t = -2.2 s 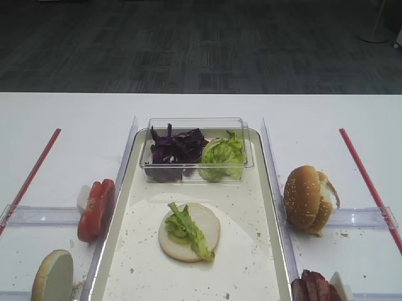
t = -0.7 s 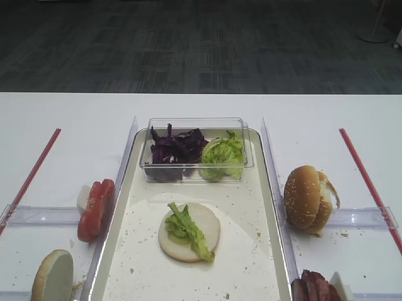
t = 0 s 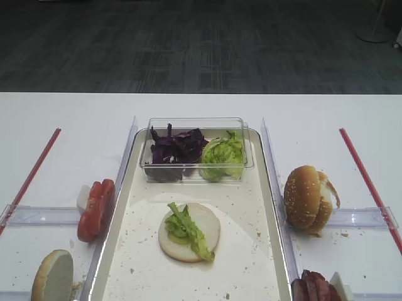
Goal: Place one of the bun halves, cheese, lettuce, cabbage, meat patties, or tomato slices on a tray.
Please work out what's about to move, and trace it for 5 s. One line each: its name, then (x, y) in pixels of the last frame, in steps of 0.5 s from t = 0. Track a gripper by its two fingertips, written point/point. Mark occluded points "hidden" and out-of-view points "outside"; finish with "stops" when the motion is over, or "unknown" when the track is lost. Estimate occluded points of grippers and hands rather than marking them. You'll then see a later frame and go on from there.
robot's left gripper: outside outside outside outside outside (5, 180)/(46, 183) (81, 183)/(122, 185) (90, 191)/(129, 192) (104, 201)/(132, 201) (103, 206)/(123, 208) (106, 204)/(111, 205)

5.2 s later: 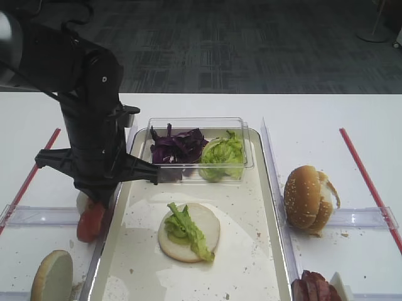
red tomato slice: (100, 209) (99, 202) (106, 191) (138, 203) (170, 214) (194, 225) (188, 231) (184, 235) stops
robot's left gripper: (106, 204)/(108, 205) (105, 197)/(106, 197) (110, 184)/(110, 185) (177, 198)/(178, 198) (200, 199)/(201, 199) (198, 224)/(199, 224) (185, 229)/(195, 230) (168, 227)/(198, 230) (167, 214)/(198, 217) (168, 187)/(201, 188) (98, 184)/(132, 195)

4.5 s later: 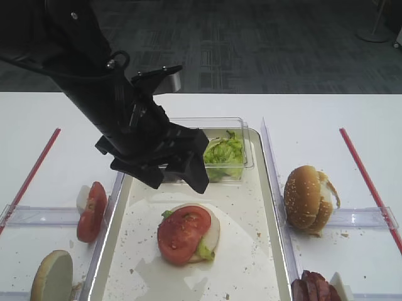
robot's left gripper: (168, 186)/(200, 188) (96, 184)/(129, 195) (78, 181)/(113, 188) outside/(22, 168) outside/(5, 175) outside outside outside stops

